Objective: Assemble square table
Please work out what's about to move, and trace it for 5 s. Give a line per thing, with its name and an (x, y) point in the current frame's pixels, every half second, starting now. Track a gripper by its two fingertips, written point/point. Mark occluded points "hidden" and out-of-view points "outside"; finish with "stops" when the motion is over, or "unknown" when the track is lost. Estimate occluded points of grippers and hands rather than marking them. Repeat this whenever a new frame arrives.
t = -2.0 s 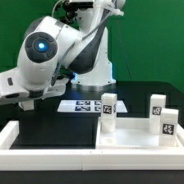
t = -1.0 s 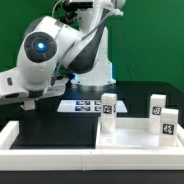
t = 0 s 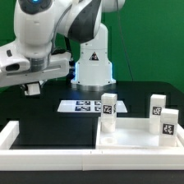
white table leg: (32, 89) (44, 79) (54, 70) (64, 59) (75, 33) (96, 29) (100, 37) (103, 40) (113, 38) (114, 48) (112, 62)
gripper: (26, 90)/(36, 88) (39, 78)/(50, 76) (42, 67)/(54, 66) (62, 58)/(75, 57) (68, 24)/(81, 24) (88, 21)/(102, 21) (92, 32)/(106, 32) (91, 33)/(106, 33) (105, 29)/(119, 27) (106, 40)/(120, 38) (104, 54)/(119, 53)

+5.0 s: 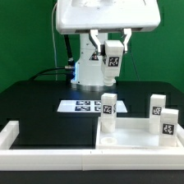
white table leg: (112, 62) (98, 73) (89, 97) (116, 93) (102, 99) (95, 102) (101, 103) (106, 106) (108, 112) (110, 118) (107, 122)
gripper: (104, 54)/(119, 53) (91, 63)/(105, 61) (74, 94)/(89, 93) (109, 83)/(126, 82) (98, 84)/(114, 84) (87, 93)/(103, 93) (79, 96)/(95, 97) (97, 94)/(113, 94) (92, 102)/(107, 103) (102, 108)/(117, 109) (101, 113)/(116, 114)

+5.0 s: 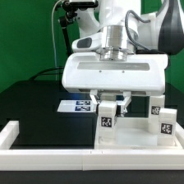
white table leg: (107, 122) (111, 123) (112, 123) (112, 123) (112, 123) (112, 123) (112, 123) (112, 123) (114, 124) (117, 124) (117, 124)
white square tabletop with attached legs: (136, 133) (131, 133) (131, 133) (131, 133) (131, 133) (131, 133) (132, 133) (136, 133) (141, 134) stops
gripper: (101, 113)/(116, 114) (101, 116)/(119, 117) (94, 117)/(127, 119) (93, 117)/(127, 119) (96, 118)/(129, 118) (99, 118)/(131, 117) (106, 118)/(122, 118) (111, 118)/(121, 120) (118, 119)/(119, 123) (116, 119)/(133, 124) (108, 120)/(136, 123)

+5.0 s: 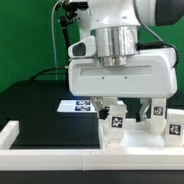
gripper: (108, 120)/(136, 123) (105, 121)/(131, 121) (111, 121)/(124, 123) (112, 121)/(115, 124) (110, 120)/(119, 125) (104, 118)/(134, 121) (98, 120)/(133, 121) (106, 120)/(120, 122) (106, 119)/(110, 122) (107, 118)/(109, 124) (99, 118)/(124, 123)

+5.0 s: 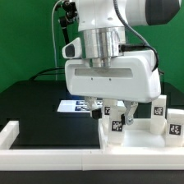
white table leg: (117, 126) (115, 127) (111, 127) (114, 127) (116, 127) stops
gripper: (99, 118)/(124, 123) (92, 120)/(127, 120) (102, 120)/(116, 121) (108, 120)/(118, 123) (118, 121)/(117, 126) (114, 118)/(127, 128) (103, 119)/(132, 126) (107, 120)/(129, 124) (111, 120)/(118, 125) (116, 120)/(113, 125) (113, 119)/(123, 128)

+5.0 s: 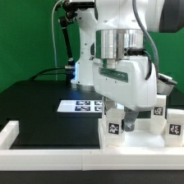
gripper: (113, 119)/(123, 128) (105, 120)/(130, 128) (109, 122)/(126, 127) (113, 122)/(118, 127) (118, 123)/(112, 127) (121, 122)/(120, 129) (115, 122)/(128, 129) (107, 124)/(130, 129) (112, 125)/(120, 128) (114, 125)/(113, 129) (118, 124)/(113, 130)

